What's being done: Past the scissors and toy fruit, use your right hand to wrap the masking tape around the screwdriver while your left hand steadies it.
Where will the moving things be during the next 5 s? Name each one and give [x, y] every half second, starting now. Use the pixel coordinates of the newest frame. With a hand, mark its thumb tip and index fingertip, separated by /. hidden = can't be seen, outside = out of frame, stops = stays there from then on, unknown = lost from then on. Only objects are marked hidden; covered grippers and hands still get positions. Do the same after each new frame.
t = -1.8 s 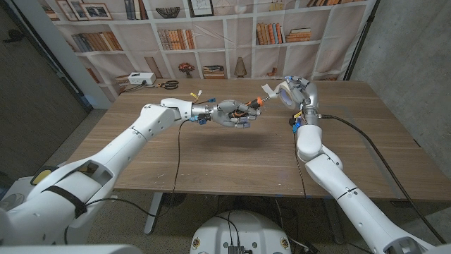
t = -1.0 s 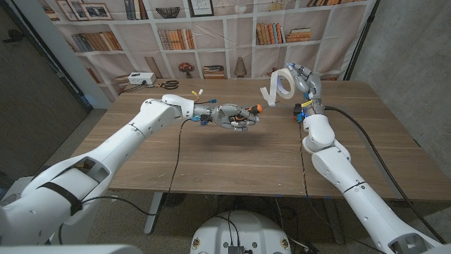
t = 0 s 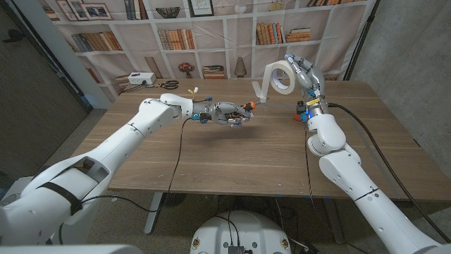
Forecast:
orange and black screwdriver: [243, 109] [241, 103] [242, 98] [243, 94] [244, 93] [248, 92] [252, 91] [255, 91] [255, 96] [255, 100] [254, 102]
roll of white masking tape: [283, 78] [285, 78] [288, 86] [292, 95] [298, 106] [293, 111] [286, 115] [277, 115] [269, 105] [262, 92] [266, 84]
left robot hand: [249, 116]/[252, 115] [249, 109]/[251, 107] [250, 103]/[252, 102] [252, 98]/[254, 97] [253, 97]/[255, 95] [256, 96]/[258, 95] [260, 96]/[262, 94] [262, 96]/[265, 95] [262, 101]/[264, 100] [260, 106]/[263, 105] [260, 110]/[263, 110]
right robot hand: [292, 71]/[286, 56] [295, 71]/[289, 56] [299, 79]/[292, 65] [302, 88]/[296, 75] [308, 99]/[301, 85] [302, 105]/[295, 92] [292, 110]/[285, 98] [282, 111]/[274, 99] [272, 101]/[266, 88] [265, 88]/[260, 75] [269, 80]/[264, 67]

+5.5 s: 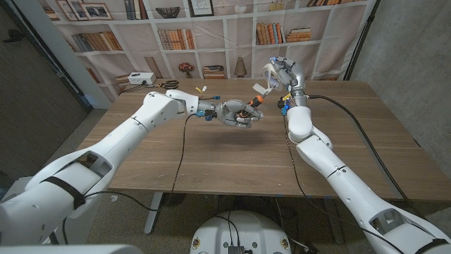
orange and black screwdriver: [253, 104] [251, 107] [245, 106] [239, 105] [236, 106] [232, 109] [228, 112] [225, 114] [221, 116] [219, 116] [226, 122]
roll of white masking tape: [273, 77] [283, 74] [289, 75] [293, 82] [293, 88] [284, 100] [277, 112] [276, 120] [274, 124] [272, 127] [268, 134]
left robot hand: [259, 115]/[262, 114] [257, 118]/[260, 117] [250, 117]/[253, 116] [245, 115]/[248, 115] [240, 116]/[243, 116] [233, 119]/[236, 118] [227, 122]/[229, 120] [222, 123]/[225, 121] [218, 123]/[221, 121] [215, 121]/[220, 118] [220, 121]/[225, 112]
right robot hand: [276, 73]/[271, 59] [285, 69]/[281, 55] [292, 70]/[288, 55] [294, 76]/[290, 62] [291, 83]/[285, 70] [280, 95]/[272, 84] [272, 109]/[265, 99] [270, 116]/[264, 108] [268, 121]/[263, 113] [266, 125]/[261, 120] [262, 125]/[262, 117]

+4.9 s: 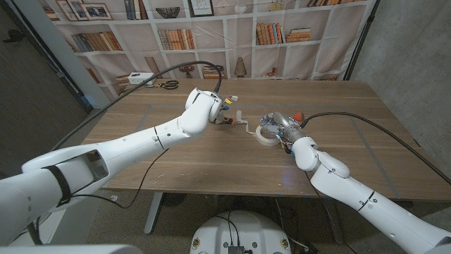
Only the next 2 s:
left robot hand: [218, 122]/[225, 116] [225, 118]/[227, 101] [232, 113]/[231, 88] [235, 102]/[229, 81] [235, 92]/[225, 75]
right robot hand: [263, 126]/[261, 119] [258, 123]/[262, 111] [254, 119]/[262, 104] [261, 106]/[266, 89] [268, 95]/[270, 74]

